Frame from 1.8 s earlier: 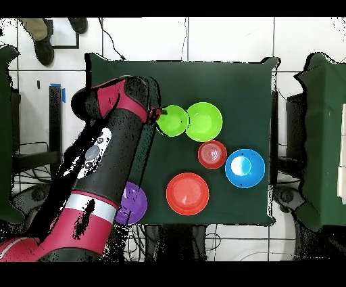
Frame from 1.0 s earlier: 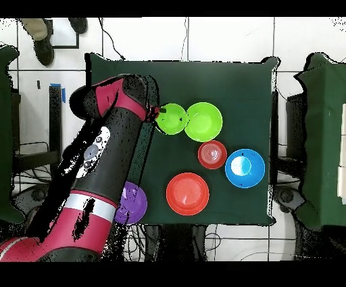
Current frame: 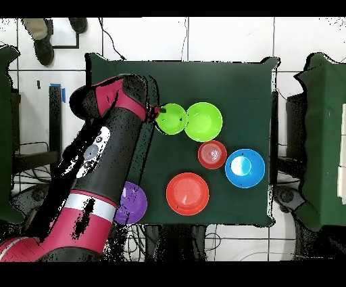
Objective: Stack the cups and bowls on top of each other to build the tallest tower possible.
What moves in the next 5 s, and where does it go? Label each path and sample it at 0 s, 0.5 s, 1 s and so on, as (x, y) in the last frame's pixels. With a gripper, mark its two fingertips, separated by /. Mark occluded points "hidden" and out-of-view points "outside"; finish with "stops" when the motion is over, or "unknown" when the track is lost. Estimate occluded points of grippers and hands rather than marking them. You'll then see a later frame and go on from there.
gripper: (163, 108)/(163, 108) (163, 108)/(163, 108) (163, 107)/(163, 107) (161, 104)/(161, 104) (161, 104)/(161, 104) (161, 104)/(161, 104) (161, 104)/(161, 104) (161, 105)/(161, 105) (158, 102)/(165, 108) stops

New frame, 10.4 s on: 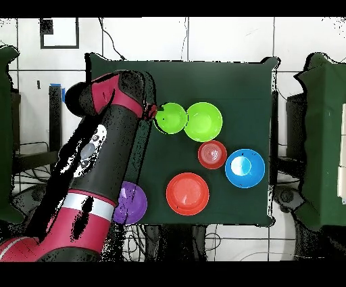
small green bowl: (171, 118) (170, 118) (169, 116) (167, 113) (165, 109) (164, 109) (164, 114) (167, 122) (169, 126) stops
gripper: (161, 107)/(161, 107) (161, 106)/(161, 106) (161, 106)/(161, 106) (158, 102)/(158, 102) (155, 97)/(155, 97) (154, 97)/(154, 97) (154, 101)/(154, 101) (159, 113)/(159, 113) stops

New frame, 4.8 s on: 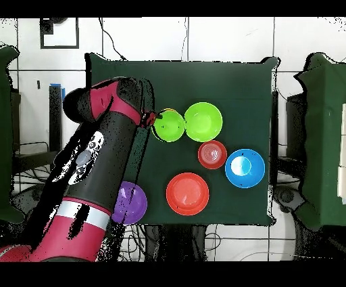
small green bowl: (169, 126) (169, 125) (168, 122) (168, 120) (169, 117) (169, 117) (169, 116) (168, 113) (166, 110) (166, 111) (169, 115)
gripper: (160, 114)/(160, 114) (159, 113)/(159, 113) (158, 110)/(158, 110) (158, 108)/(158, 108) (159, 105)/(159, 105) (159, 105)/(159, 105) (159, 105)/(159, 105) (158, 102)/(158, 102) (156, 98)/(156, 98) (156, 99)/(156, 99) (159, 103)/(159, 103)

